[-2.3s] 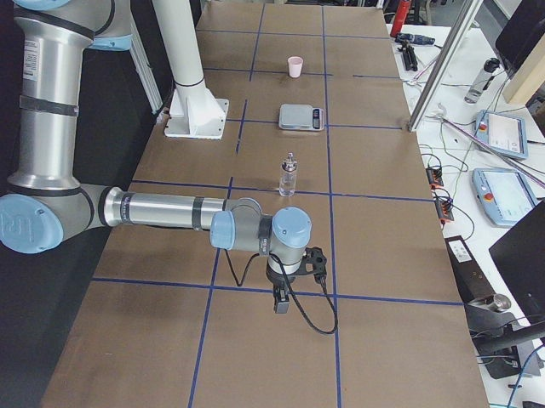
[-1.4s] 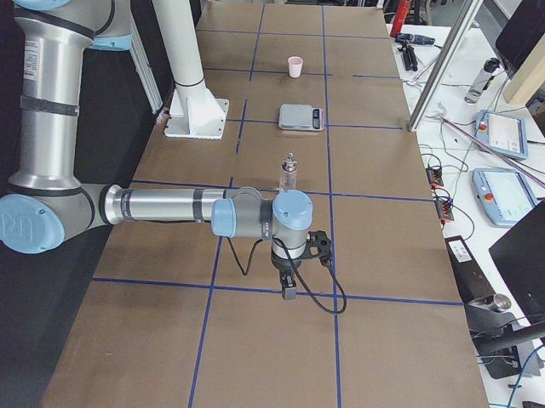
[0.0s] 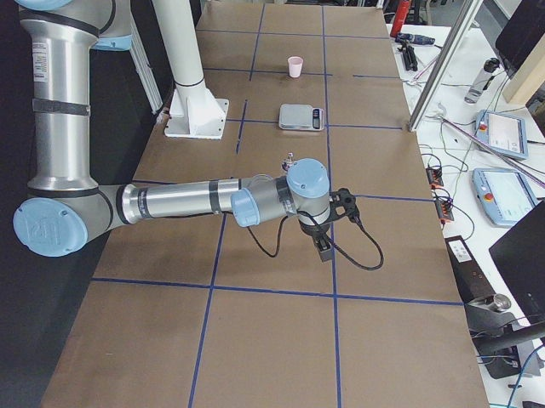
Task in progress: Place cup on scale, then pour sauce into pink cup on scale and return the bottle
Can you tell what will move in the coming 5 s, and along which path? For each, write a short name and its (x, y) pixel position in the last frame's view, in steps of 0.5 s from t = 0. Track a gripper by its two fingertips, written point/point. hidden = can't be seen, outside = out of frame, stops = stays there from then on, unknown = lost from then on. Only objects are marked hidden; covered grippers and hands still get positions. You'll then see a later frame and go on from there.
pink cup: (295, 66) (295, 66) (295, 66) (294, 67) (293, 68) (294, 76) (296, 88) (298, 100) (299, 105) stops
right gripper: (327, 260)/(325, 255) (326, 259)/(325, 254) (326, 258)/(325, 253) (325, 258)/(324, 252) (325, 258)/(324, 252) (325, 258)/(324, 253) (324, 258)/(323, 253) (323, 259)/(322, 254) (323, 259)/(322, 254) (323, 259)/(323, 253) (323, 240)/(322, 235)
left gripper: outside outside outside (293, 61)/(293, 57) (292, 62)/(291, 58) (293, 69)/(292, 66) (295, 81)/(295, 78) (298, 93)/(298, 89) (299, 94)/(299, 90) (300, 90)/(300, 85) (306, 58)/(306, 54)

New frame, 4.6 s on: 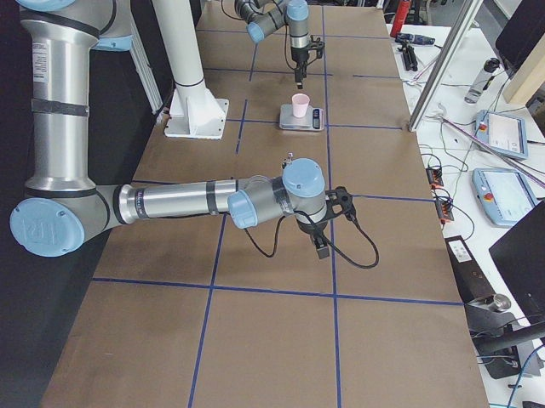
right gripper: (324, 258)/(323, 253) (323, 233)/(322, 228) (309, 206)/(311, 202) (294, 180)/(298, 176) (282, 159)/(288, 155) (283, 164)/(288, 151) (284, 169)/(288, 150) (284, 173)/(287, 153) (284, 177)/(285, 156) (285, 181)/(285, 159) (288, 183)/(288, 161)
left gripper: (300, 88)/(300, 84) (308, 47)/(308, 43) outside outside outside outside outside outside outside outside outside

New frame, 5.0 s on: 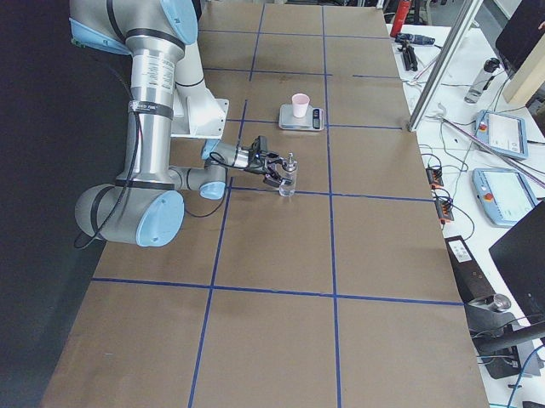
clear glass sauce bottle with metal spout: (288, 177) (288, 177) (290, 172) (292, 165) (295, 157) (300, 147) (306, 135) (312, 123) (312, 120) stops
right gripper: (289, 183)/(288, 161) (292, 183)/(291, 163) (295, 178)/(294, 159) (298, 170)/(296, 151) (300, 162)/(299, 144) (305, 151)/(303, 135) (311, 138)/(308, 125) (316, 125)/(313, 116) (316, 122)/(315, 112) (314, 120)/(316, 110) (313, 118)/(317, 107)

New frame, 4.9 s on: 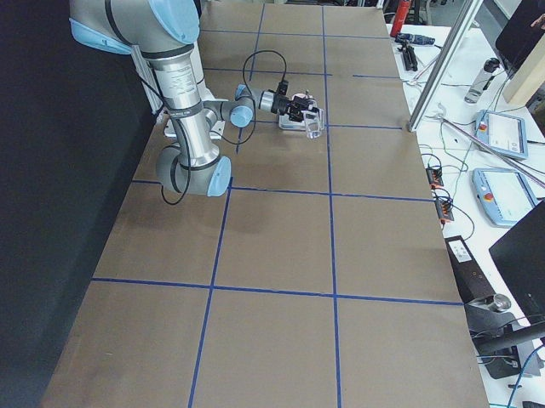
right gripper: (313, 118)/(318, 108) (311, 117)/(316, 105) (308, 116)/(315, 102) (305, 116)/(313, 99) (303, 116)/(312, 99) (302, 116)/(311, 99) (302, 116)/(311, 99) (302, 116)/(311, 99) (302, 116)/(311, 99) (303, 115)/(311, 98) (305, 111)/(311, 98)

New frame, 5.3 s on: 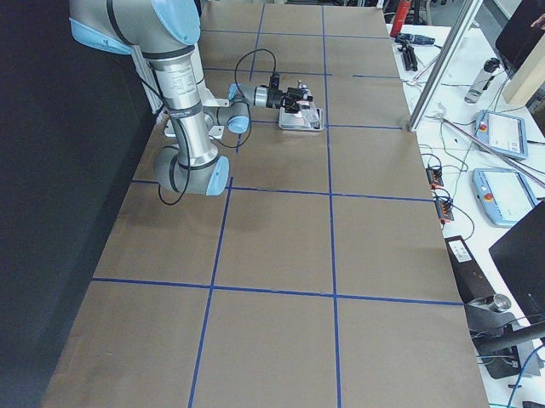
clear glass sauce bottle with metal spout: (308, 108) (310, 109) (313, 109) (315, 113) (317, 127) (317, 143) (312, 158) (309, 159) (306, 161) (304, 163) (303, 164)
right gripper: (307, 109)/(312, 98) (312, 109)/(314, 101) (318, 110)/(315, 105) (322, 115)/(318, 110) (324, 131)/(322, 119) (324, 149)/(323, 132) (319, 164)/(318, 147) (315, 166)/(315, 148) (312, 167)/(311, 149) (309, 169)/(308, 151) (308, 171)/(307, 153)

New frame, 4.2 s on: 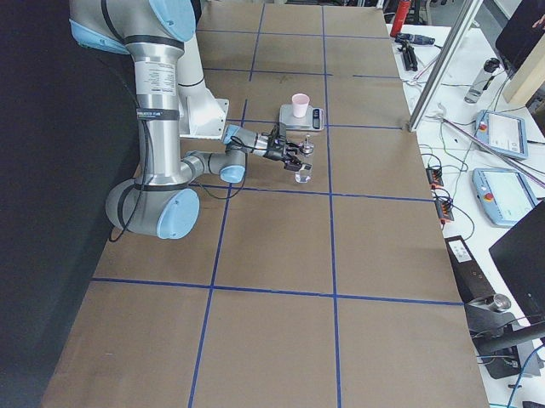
right gripper: (310, 167)/(309, 150) (308, 170)/(308, 152) (307, 172)/(307, 154) (306, 173)/(306, 153) (305, 169)/(305, 148) (299, 168)/(299, 147) (291, 169)/(291, 150) (284, 171)/(282, 152) (290, 183)/(286, 168) (304, 202)/(298, 192) (324, 234)/(319, 228)

